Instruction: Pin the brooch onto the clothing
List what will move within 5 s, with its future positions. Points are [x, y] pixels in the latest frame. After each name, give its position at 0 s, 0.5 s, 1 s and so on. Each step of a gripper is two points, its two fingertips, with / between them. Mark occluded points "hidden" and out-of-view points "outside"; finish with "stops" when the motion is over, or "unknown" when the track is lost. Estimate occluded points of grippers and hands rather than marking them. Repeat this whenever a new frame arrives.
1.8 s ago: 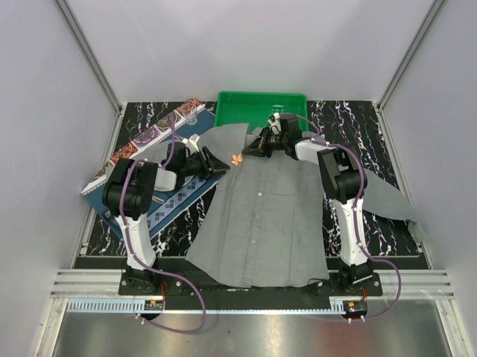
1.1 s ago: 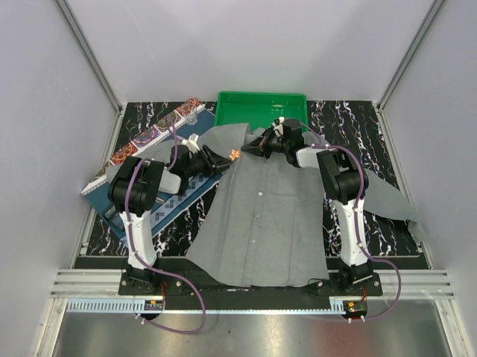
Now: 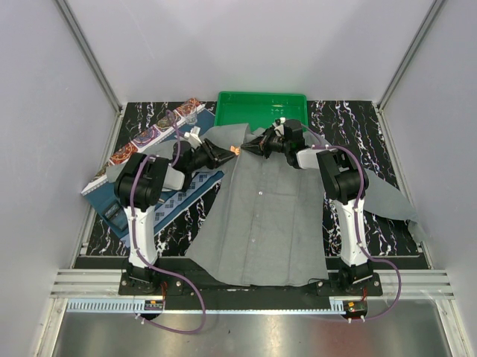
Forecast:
orange leaf brooch: [235, 150] [236, 152] [240, 155] [242, 158] [241, 159] [238, 160] [234, 160] [231, 160] stops
robot's left gripper: [233, 155]/[234, 153] [234, 154]/[234, 154] [240, 159]/[240, 159] [239, 160]/[239, 160] [238, 162]/[238, 162] [237, 163]/[237, 163] [233, 162]/[233, 162] [229, 162]/[229, 162] stops
robot's right gripper: [242, 147]/[242, 147] [244, 151]/[244, 151] [249, 155]/[249, 155] [248, 156]/[248, 156] [244, 159]/[244, 159] [242, 159]/[242, 160] [239, 159]/[239, 159] [234, 158]/[234, 158] [229, 158]/[229, 158] [224, 161]/[228, 161] [226, 150]/[231, 151]

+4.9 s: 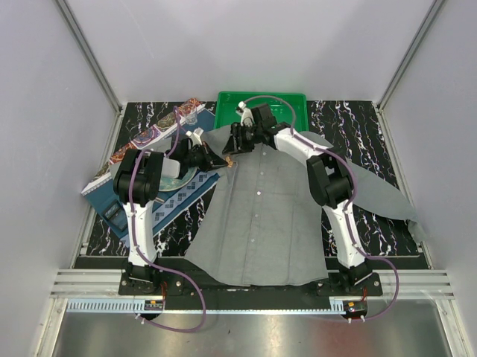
robot's right gripper: [224, 153]/[231, 153] [235, 150]/[237, 150] [235, 163]/[236, 162] [231, 164]/[233, 163] [227, 160]/[229, 159] [228, 159]/[228, 159] [230, 158]/[230, 158] [230, 158]/[230, 158] [228, 158]/[231, 157] [237, 142]/[242, 140] [247, 165]/[249, 165]

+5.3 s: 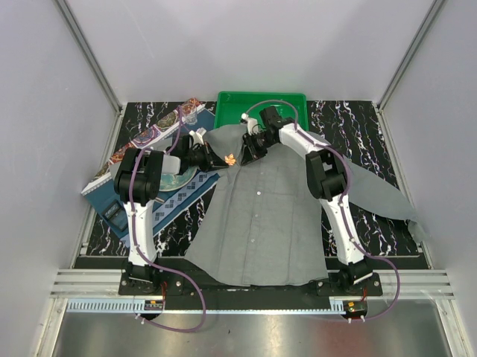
robot's right gripper: [242, 165]/[244, 164] [234, 155]/[236, 154] [241, 158]/[243, 157] [244, 155]/[244, 151] [241, 163]/[241, 161] [242, 166]/[242, 164] [238, 160]/[238, 159] [238, 163]/[238, 162] [234, 163]/[234, 163] [230, 157]/[230, 157] [233, 153]/[233, 151]

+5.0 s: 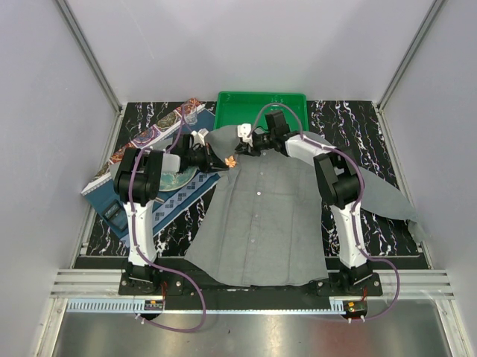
robot's right gripper: [236, 152]/[236, 150] [243, 159]/[243, 158] [238, 162]/[237, 161] [237, 159]/[237, 159] [237, 159]/[237, 159] [237, 161]/[237, 160] [236, 161]/[236, 161] [231, 160]/[231, 160] stops

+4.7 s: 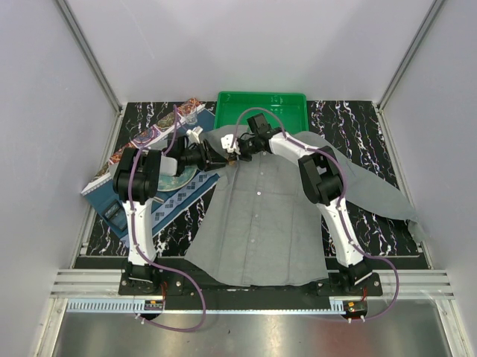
orange leaf brooch: [232, 159] [231, 160] [230, 165] [235, 172] stops
robot's left gripper: [225, 164]/[228, 161] [223, 162]/[226, 159] [221, 163]/[225, 160] [223, 174]/[227, 170] [225, 169]/[229, 165] [230, 173]/[234, 170] [230, 169]/[234, 167] [231, 173]/[233, 171] stops
robot's right gripper: [229, 161]/[229, 161] [228, 160]/[228, 160] [230, 165]/[230, 165] [237, 175]/[237, 175] stops

